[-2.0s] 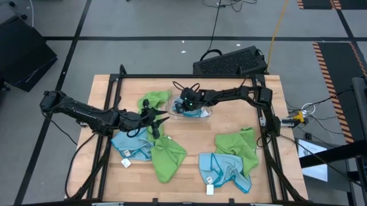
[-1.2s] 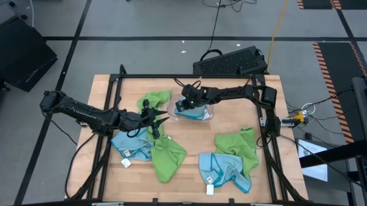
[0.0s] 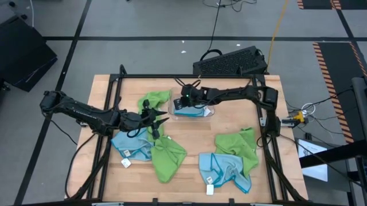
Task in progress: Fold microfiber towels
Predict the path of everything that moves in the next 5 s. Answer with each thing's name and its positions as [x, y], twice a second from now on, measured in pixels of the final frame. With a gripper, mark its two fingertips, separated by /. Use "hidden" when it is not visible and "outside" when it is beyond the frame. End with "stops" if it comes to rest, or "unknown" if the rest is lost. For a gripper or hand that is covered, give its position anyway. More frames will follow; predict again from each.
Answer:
green microfiber towel: [167, 157] [167, 157] [167, 157] [167, 157] [167, 157] [167, 157] [168, 155] [170, 150] [173, 145] stops
robot's left gripper: [168, 113]/[169, 118] [168, 113]/[170, 118] [168, 114]/[170, 119] [167, 115]/[169, 120] [162, 125]/[163, 130] [161, 143]/[162, 148] [160, 145]/[161, 154] [164, 145]/[164, 145] [171, 131]/[171, 131] [171, 128]/[171, 128] [173, 137]/[173, 138]
robot's right gripper: [179, 101]/[179, 101] [179, 103]/[179, 103] [179, 102]/[179, 102] [195, 104]/[195, 104] [204, 113]/[204, 113] [208, 116]/[208, 116] [211, 119]/[211, 119] [209, 125]/[209, 125] [199, 133]/[199, 132] [182, 141]/[183, 133] [177, 144]/[177, 136]

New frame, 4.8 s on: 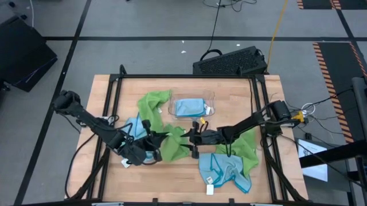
green microfiber towel: [174, 143] [175, 144] [175, 144] [180, 152] [189, 153] [201, 151] [200, 155] [199, 159] [198, 164] stops
robot's left gripper: [170, 133]/[170, 133] [175, 143]/[175, 143] [179, 143]/[179, 144] [182, 142]/[182, 143] [170, 132]/[170, 133] [170, 136]/[171, 137] [178, 145]/[179, 148] [195, 143]/[196, 154] [194, 149]/[194, 150] [184, 155]/[184, 155] [184, 154]/[184, 154]
robot's right gripper: [180, 144]/[180, 137] [179, 147]/[179, 137] [181, 153]/[181, 145] [184, 168]/[183, 166] [193, 161]/[193, 161] [203, 148]/[203, 148] [196, 158]/[196, 158] [197, 157]/[197, 157] [197, 157]/[197, 157] [203, 161]/[202, 155] [202, 154]/[202, 147]

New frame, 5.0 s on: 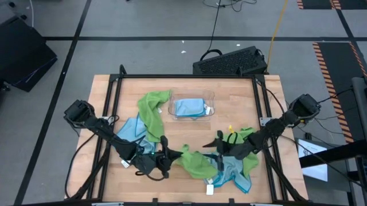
green microfiber towel: [196, 164] [195, 161] [184, 154] [178, 151] [179, 152] [180, 155] [181, 159] [182, 161] [183, 159] [185, 155] [187, 154]
robot's left gripper: [184, 154]/[184, 154] [180, 144]/[180, 144] [171, 136]/[172, 137] [175, 137]/[175, 137] [179, 139]/[179, 139] [183, 158]/[183, 158] [183, 170]/[183, 171] [183, 170]/[183, 170] [175, 138]/[176, 143] [178, 138]/[181, 147] [180, 151]/[181, 157]
robot's right gripper: [202, 154]/[202, 147] [203, 170]/[201, 164] [204, 169]/[202, 163] [201, 160]/[200, 155] [188, 157]/[189, 151] [192, 159]/[192, 152] [192, 171]/[191, 164] [187, 160]/[187, 158] [196, 144]/[196, 144] [203, 128]/[203, 128] [204, 127]/[204, 127]

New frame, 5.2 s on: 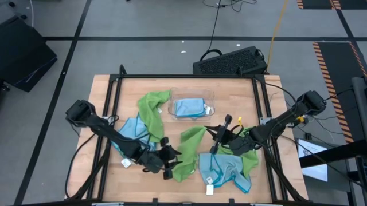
robot's left gripper: [182, 154]/[183, 162] [185, 145]/[185, 148] [182, 136]/[183, 137] [176, 168]/[177, 173] [179, 160]/[182, 170] [180, 155]/[183, 166] [175, 155]/[175, 155] [164, 129]/[165, 130] [168, 132]/[171, 141] [168, 122]/[172, 132] [174, 124]/[177, 136]
robot's right gripper: [204, 127]/[204, 127] [203, 136]/[203, 136] [204, 145]/[204, 145] [204, 143]/[204, 143] [204, 143]/[204, 143] [204, 145]/[204, 145] [204, 149]/[204, 149] [206, 166]/[206, 165] [203, 154]/[203, 153] [202, 148]/[202, 148] [202, 146]/[202, 145]

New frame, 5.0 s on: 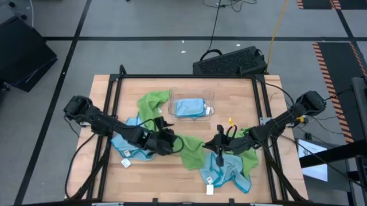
green microfiber towel: [185, 148] [184, 148] [183, 148] [183, 148] [183, 148] [183, 151] [192, 164] [193, 164] [198, 153] [201, 151] [204, 152]
robot's left gripper: [174, 125]/[178, 137] [174, 150]/[175, 159] [167, 146]/[167, 153] [169, 147]/[169, 152] [169, 152]/[169, 152] [173, 160]/[173, 160] [173, 160]/[173, 160] [163, 146]/[163, 146] [162, 126]/[162, 126] [172, 151]/[172, 151] [166, 138]/[166, 138]
robot's right gripper: [202, 146]/[202, 145] [202, 145]/[202, 145] [202, 145]/[202, 145] [202, 145]/[202, 145] [202, 145]/[202, 145] [206, 147]/[206, 147] [219, 156]/[219, 155] [225, 151]/[225, 151] [228, 152]/[228, 151] [228, 145]/[228, 145] [235, 135]/[235, 135]

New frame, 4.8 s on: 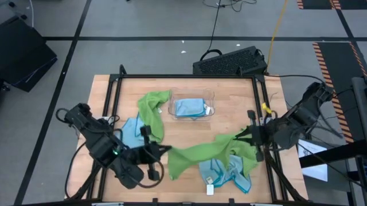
green microfiber towel: [202, 154] [208, 148] [195, 161] [196, 136] [196, 133] [196, 134] [197, 132] [197, 133] stops
robot's left gripper: [172, 144]/[172, 144] [163, 152]/[163, 152] [155, 142]/[155, 142] [159, 118]/[159, 119] [165, 121]/[165, 121] [158, 123]/[158, 123] [160, 116]/[160, 117] [162, 118]/[162, 118] [161, 122]/[161, 122] [162, 127]/[162, 127] [163, 130]/[163, 130]
robot's right gripper: [233, 138]/[233, 137] [237, 150]/[237, 150] [235, 139]/[235, 139] [227, 118]/[227, 117] [224, 120]/[224, 120] [226, 122]/[226, 122] [228, 111]/[228, 110] [227, 117]/[227, 117] [226, 128]/[226, 127] [227, 133]/[227, 133] [226, 140]/[226, 140]

